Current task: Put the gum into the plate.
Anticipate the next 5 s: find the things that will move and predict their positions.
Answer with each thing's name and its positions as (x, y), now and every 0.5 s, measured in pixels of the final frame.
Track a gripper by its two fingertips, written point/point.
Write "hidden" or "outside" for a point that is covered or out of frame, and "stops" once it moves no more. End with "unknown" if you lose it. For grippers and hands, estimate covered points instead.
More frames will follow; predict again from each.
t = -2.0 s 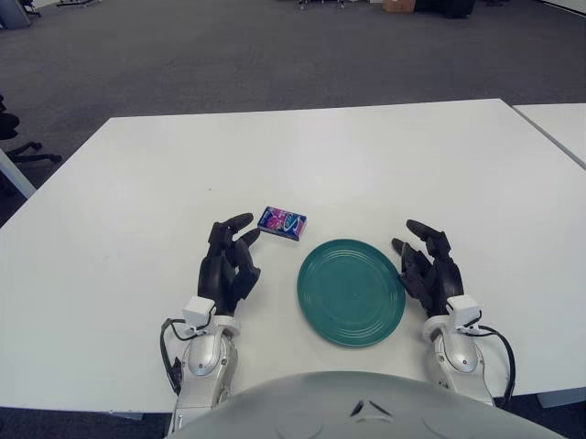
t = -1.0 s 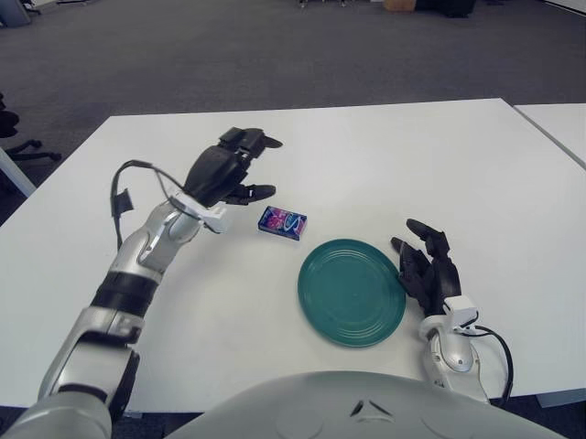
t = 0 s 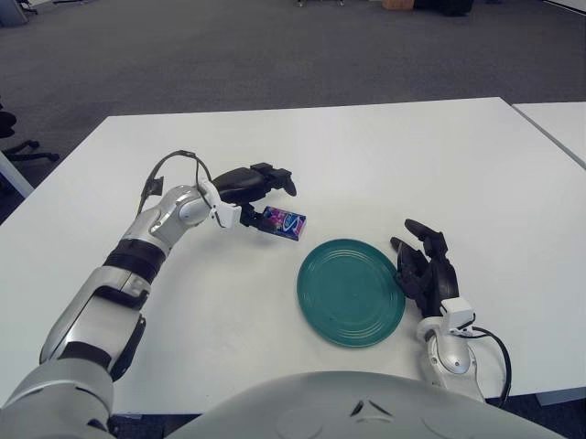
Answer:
left gripper: (276, 229)/(295, 195) (277, 241)/(298, 209) (278, 241)/(296, 211) (284, 236)/(299, 209) (286, 233)/(300, 208) (286, 227)/(302, 208) (285, 222)/(302, 210) (285, 223)/(298, 215) (284, 224)/(296, 219) (282, 224)/(294, 218) (278, 223)/(292, 213)

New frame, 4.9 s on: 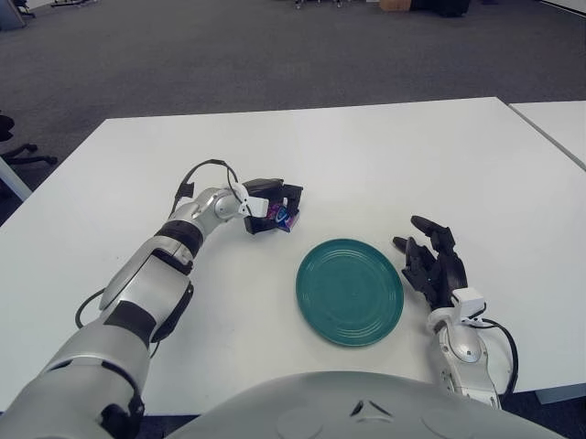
blue and pink gum pack: (278, 216) (282, 207) (287, 200) (293, 201) (316, 222) (330, 246) (340, 265) (358, 280) (361, 285) stops
left gripper: (277, 224)/(291, 215) (281, 217)/(293, 206) (285, 213)/(297, 200) (291, 214)/(305, 202) (310, 238)/(327, 228) (321, 259)/(342, 252) (331, 276)/(357, 263) (347, 290)/(396, 247) (338, 286)/(394, 217) (322, 232)/(342, 181) (286, 207)/(286, 180)

